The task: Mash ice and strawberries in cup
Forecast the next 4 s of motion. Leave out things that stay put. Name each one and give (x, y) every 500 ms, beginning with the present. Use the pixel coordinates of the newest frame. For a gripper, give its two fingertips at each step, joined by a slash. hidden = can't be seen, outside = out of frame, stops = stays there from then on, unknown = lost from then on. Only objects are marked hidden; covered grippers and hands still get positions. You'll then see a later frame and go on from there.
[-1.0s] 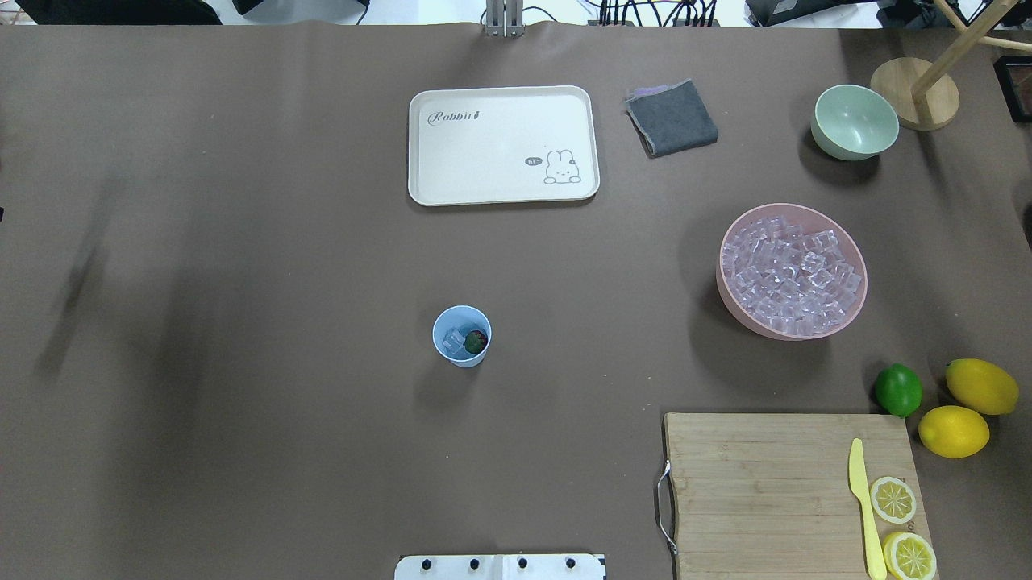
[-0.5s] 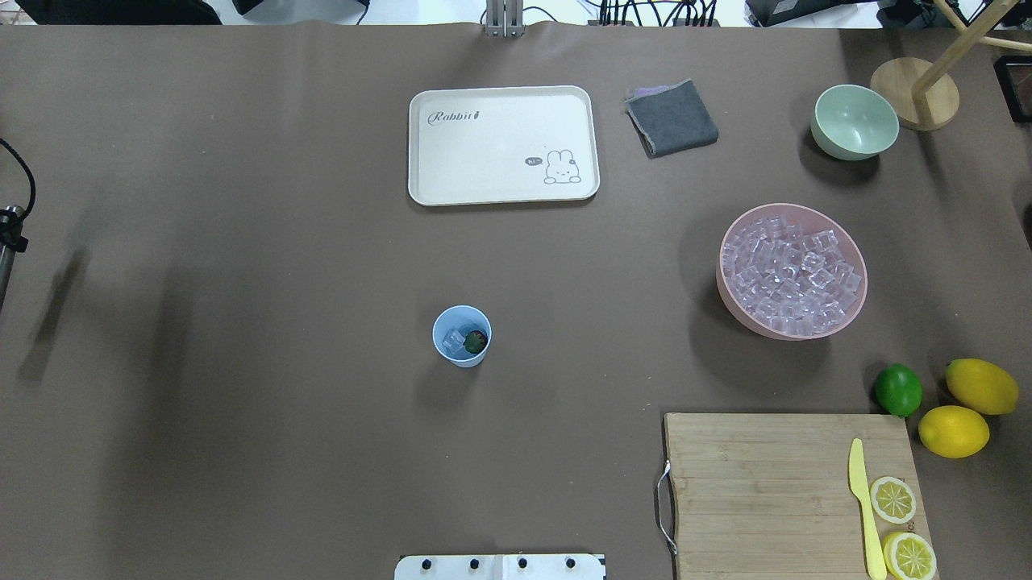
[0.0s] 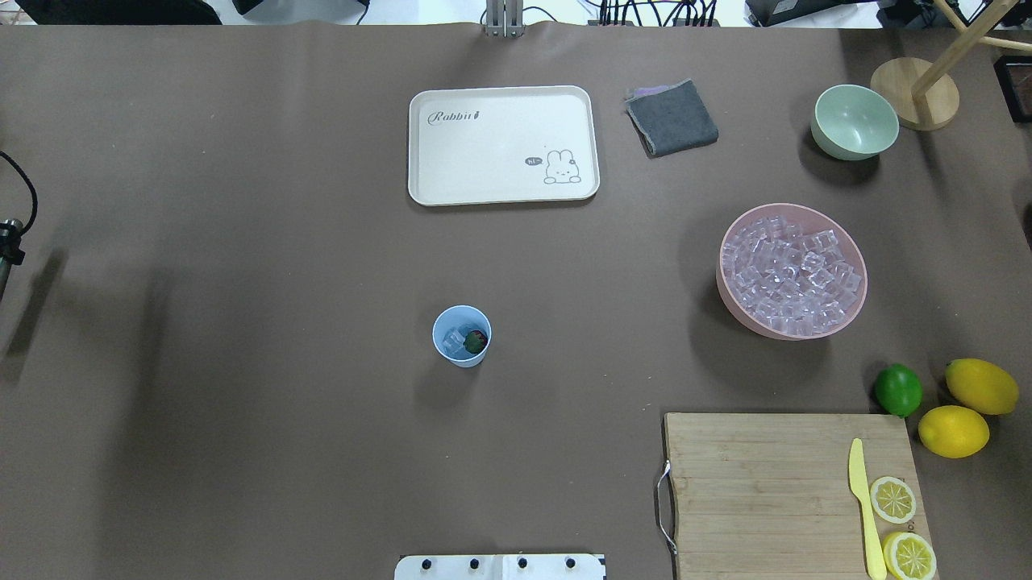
robot's left gripper: (15, 259)/(33, 260) (16, 263)/(35, 265) outside/(42, 254) outside outside outside outside outside outside

